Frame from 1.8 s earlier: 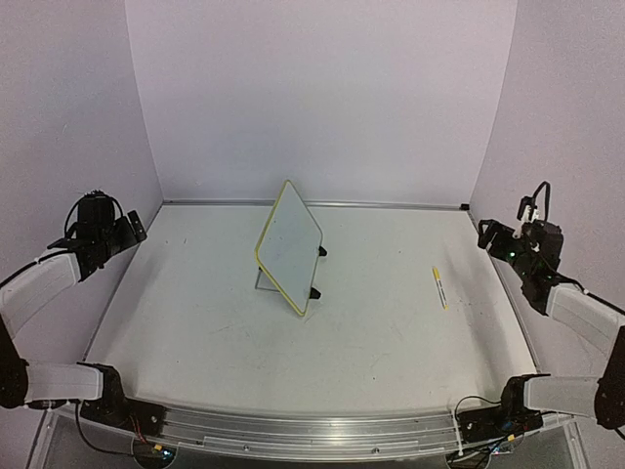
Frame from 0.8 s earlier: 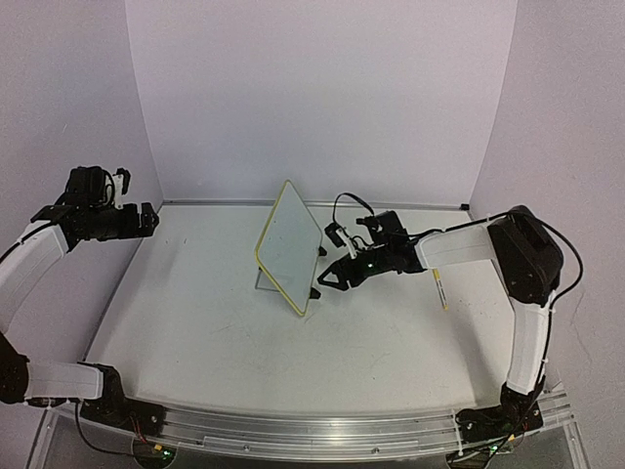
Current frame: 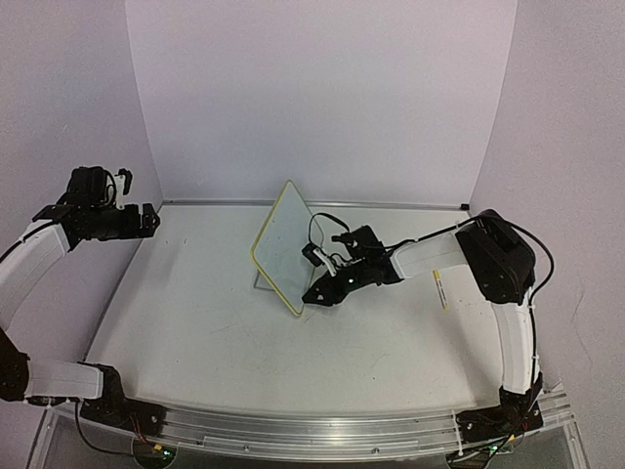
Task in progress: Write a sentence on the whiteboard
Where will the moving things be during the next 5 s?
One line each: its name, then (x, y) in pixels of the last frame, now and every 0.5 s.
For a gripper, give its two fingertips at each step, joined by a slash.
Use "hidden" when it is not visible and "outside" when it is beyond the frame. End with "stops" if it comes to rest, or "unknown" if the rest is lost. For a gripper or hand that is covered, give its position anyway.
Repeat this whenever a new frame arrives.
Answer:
yellow-framed whiteboard: (287, 248) (285, 251) (291, 253) (299, 254) (307, 255) stops
white marker pen: (440, 289) (440, 289) hidden hidden hidden (440, 289) (440, 289) (440, 289) (439, 289) (438, 288) (367, 269)
yellow marker cap: (436, 273) hidden hidden hidden hidden (436, 273) hidden (436, 273) hidden hidden (313, 237)
left gripper: (159, 222)/(133, 219) (159, 222)/(133, 219) (159, 222)/(133, 219) (159, 222)/(133, 219) (159, 222)/(133, 219) (158, 221)/(131, 219) (156, 219)/(129, 218) (157, 221)/(130, 219) (158, 220)/(132, 218) (160, 220)/(134, 218) (228, 209)/(212, 206)
right gripper: (303, 300)/(306, 295) (291, 309)/(295, 304) (275, 315)/(281, 309) (258, 320)/(274, 312) (262, 320)/(288, 312) (318, 295)/(342, 291) (397, 266)/(422, 265) (435, 287)/(455, 288) (435, 290)/(448, 290) (436, 292)/(442, 292) (368, 277)/(373, 274)

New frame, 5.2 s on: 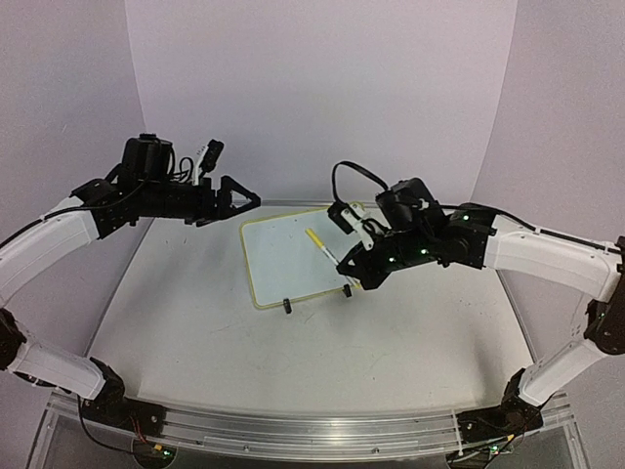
white marker pen: (334, 260) (313, 262) (298, 265) (295, 269) (284, 219) (280, 211) (288, 224) (290, 230) (291, 233) (294, 236) (302, 238)
yellow marker cap: (313, 237) (292, 244) (277, 248) (274, 252) (251, 211) (249, 206) (256, 217) (260, 222) (260, 225) (260, 228) (257, 230)
left gripper: (260, 203)/(249, 200) (273, 228)/(272, 223) (284, 244)/(285, 240) (281, 249)/(281, 245) (258, 206)/(255, 202) (255, 200)/(252, 196) (263, 211)/(260, 207) (267, 217)/(264, 213) (267, 220)/(264, 216) (267, 222)/(264, 218) (265, 224)/(262, 220)
right gripper: (337, 270)/(341, 266) (317, 272)/(321, 268) (304, 275)/(308, 270) (298, 281)/(309, 273) (297, 242)/(310, 236) (282, 231)/(291, 225) (283, 229)/(288, 225) (282, 230)/(285, 226) (286, 232)/(289, 228) (293, 236)/(296, 232) (305, 238)/(308, 234)

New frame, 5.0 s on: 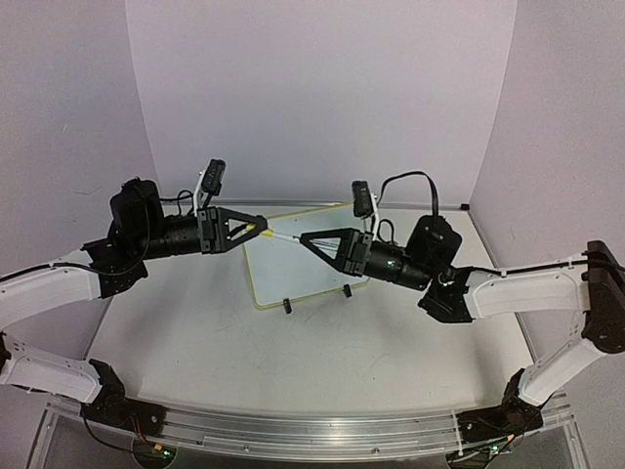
white marker pen: (296, 239) (368, 226) (366, 253) (365, 257) (366, 259) (366, 260) (365, 260) (362, 265) (337, 263) (302, 256) (294, 249)
yellow marker cap: (260, 231) (227, 240) (225, 311) (234, 324) (238, 323) (227, 334) (212, 344) stops
left gripper: (268, 225)/(265, 221) (233, 235)/(229, 232) (230, 308)/(224, 308) (239, 320)/(223, 323) (244, 318)/(210, 324) (239, 323)/(203, 325) (237, 325)/(199, 325) (232, 291)/(199, 293) (231, 234)/(216, 230) (230, 234)/(226, 229) (240, 238)/(239, 233)
right gripper: (300, 239)/(303, 235) (359, 223)/(362, 221) (353, 251)/(356, 248) (352, 257)/(355, 254) (352, 259)/(355, 255) (352, 260)/(355, 256) (352, 260)/(355, 256) (348, 265)/(351, 261) (324, 263)/(327, 259) (290, 256)/(293, 253) (283, 249)/(285, 246)

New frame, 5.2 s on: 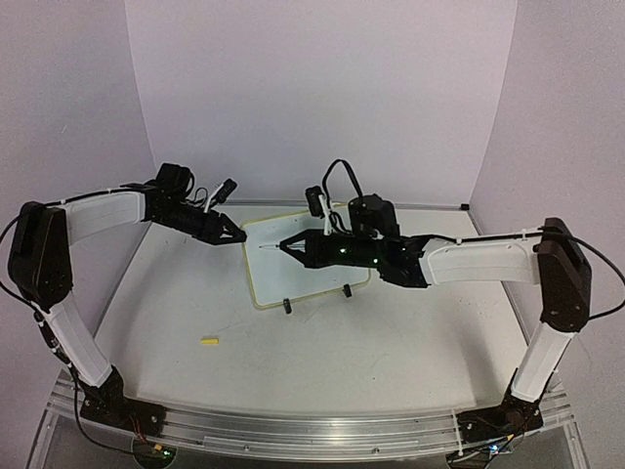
white marker pen: (290, 246) (285, 242) (280, 237) (280, 235) (279, 230) (279, 234) (281, 243) (282, 248) (280, 239) (278, 232) (278, 234)
right gripper: (279, 246)/(281, 243) (275, 242)/(277, 239) (270, 238)/(272, 235) (271, 236)/(273, 233) (270, 231)/(272, 228) (269, 235)/(271, 232) (272, 245)/(274, 242) (273, 250)/(275, 247) (271, 240)/(273, 237) (268, 232)/(270, 229) (269, 233)/(271, 230)

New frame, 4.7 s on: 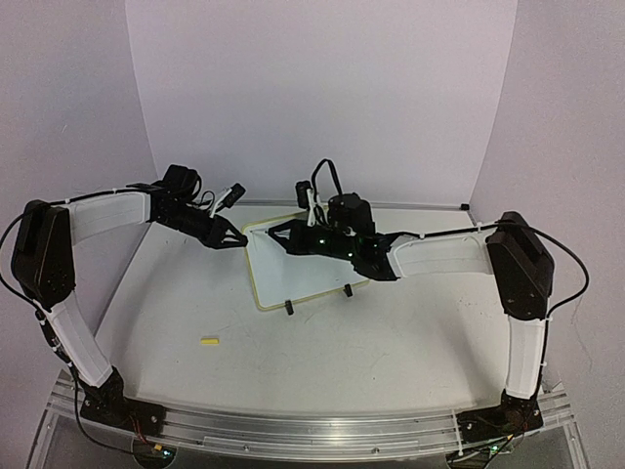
white marker pen: (277, 233) (279, 234) (282, 234) (285, 236) (289, 238) (296, 232) (292, 232) (291, 235) (289, 239) stops
right gripper: (268, 233)/(270, 230) (270, 234)/(272, 231) (273, 234)/(275, 231) (276, 236)/(278, 233) (279, 238)/(281, 235) (286, 231)/(288, 228) (282, 232)/(284, 229) (281, 236)/(283, 233) (279, 241)/(281, 238) stops

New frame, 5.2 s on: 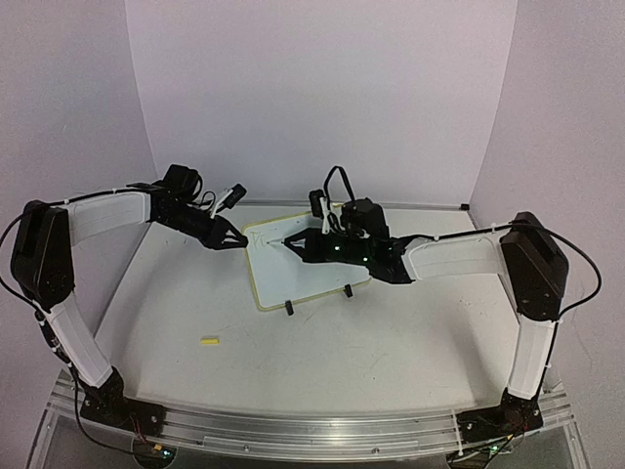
white marker pen: (293, 241) (290, 234) (293, 230) (298, 222) (296, 231) (296, 233) (297, 234) (296, 235) (296, 238) (298, 242) (299, 244)
right gripper: (283, 242)/(285, 239) (281, 235)/(283, 232) (282, 230)/(284, 227) (286, 222)/(288, 219) (285, 232)/(287, 229) (286, 234)/(288, 231) (287, 235)/(289, 232) (285, 236)/(287, 233) (286, 239)/(287, 236) (288, 243)/(290, 240) (289, 245)/(291, 242)

